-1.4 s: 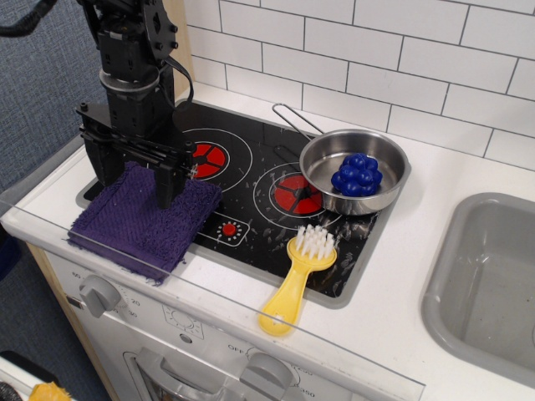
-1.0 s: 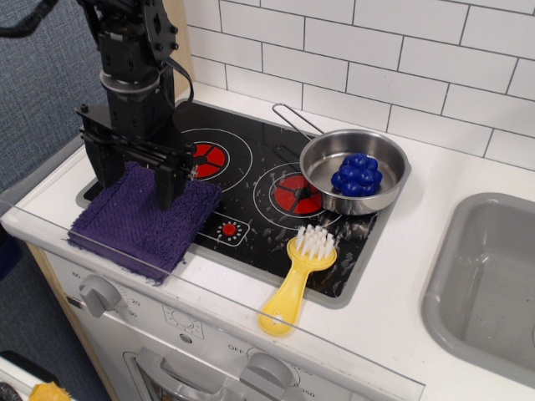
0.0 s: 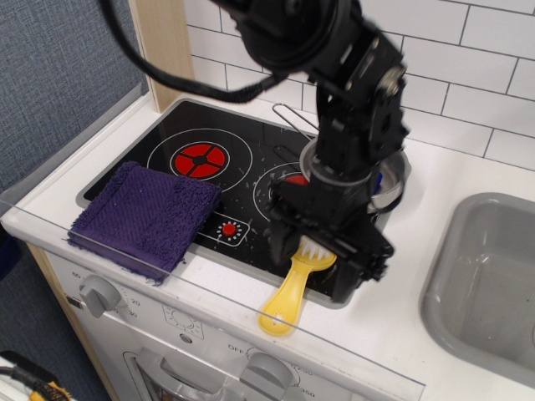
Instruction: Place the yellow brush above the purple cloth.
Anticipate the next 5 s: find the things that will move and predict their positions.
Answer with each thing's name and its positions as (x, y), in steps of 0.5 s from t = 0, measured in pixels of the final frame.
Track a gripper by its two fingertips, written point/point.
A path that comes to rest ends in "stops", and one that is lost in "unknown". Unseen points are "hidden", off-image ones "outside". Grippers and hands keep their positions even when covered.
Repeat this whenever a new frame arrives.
yellow brush with white bristles: (298, 277) (311, 278) (307, 261) (310, 258) (301, 254) (303, 258) (305, 257) (298, 244) (297, 241) (297, 240) (261, 193)
black robot gripper: (279, 263)/(339, 300) (287, 268)/(338, 299) (286, 267)/(323, 293) (222, 148)/(233, 154) (192, 150)/(201, 153) (240, 203)/(287, 229) (256, 228)/(313, 259) (272, 238)/(329, 269) (277, 239)/(332, 270) (282, 238)/(331, 267) (254, 187)/(301, 211)

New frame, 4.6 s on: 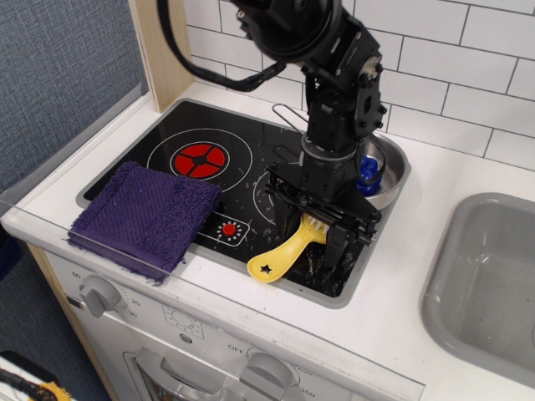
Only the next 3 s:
yellow brush with white bristles: (297, 240) (252, 181) (204, 123) (174, 127) (173, 132) stops
black robot gripper: (283, 238)/(330, 267) (247, 175)/(294, 197) (194, 119)/(240, 134) (160, 125)/(208, 128) (152, 110)/(203, 118) (141, 93)/(191, 108) (140, 89)/(189, 106)

